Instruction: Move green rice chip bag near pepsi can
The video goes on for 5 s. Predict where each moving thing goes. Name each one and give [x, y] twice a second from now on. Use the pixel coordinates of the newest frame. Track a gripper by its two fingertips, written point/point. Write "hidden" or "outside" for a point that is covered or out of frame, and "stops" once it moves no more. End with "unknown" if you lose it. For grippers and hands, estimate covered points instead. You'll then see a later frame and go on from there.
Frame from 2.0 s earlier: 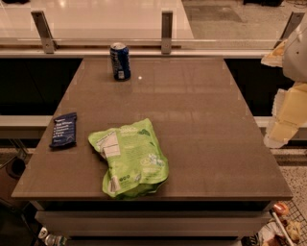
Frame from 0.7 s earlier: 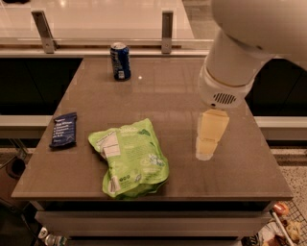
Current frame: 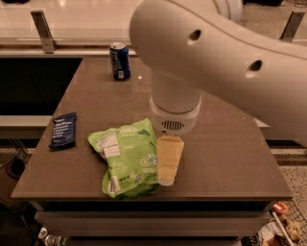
green rice chip bag: [131, 158] [132, 158] [131, 158] [127, 159] [123, 157] [123, 157] [123, 156] [123, 153] [124, 143] [126, 133] [127, 129]
robot gripper: [166, 184]/[169, 129] [147, 195]/[150, 139] [145, 193]/[149, 138] [137, 195]/[142, 141] [133, 193]/[140, 141] [133, 192]/[139, 141] [133, 190]/[139, 140] [134, 185]/[139, 142] [138, 170]/[141, 149] [140, 149]/[142, 141] [141, 143]/[143, 136]

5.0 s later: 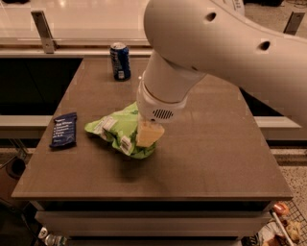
green rice chip bag: [127, 129] [139, 113] [149, 96] [159, 78] [169, 60] [171, 55] [169, 55] [165, 56] [163, 57] [163, 56] [163, 72]
robot gripper: [141, 143]/[143, 136] [153, 124]/[154, 118] [162, 105]/[162, 99] [168, 84]/[168, 79] [174, 64]/[175, 59] [175, 59]/[175, 55] [174, 59]/[174, 55] [170, 61]/[171, 57] [169, 62]/[169, 58] [169, 62]/[170, 57] [168, 70]/[169, 58]

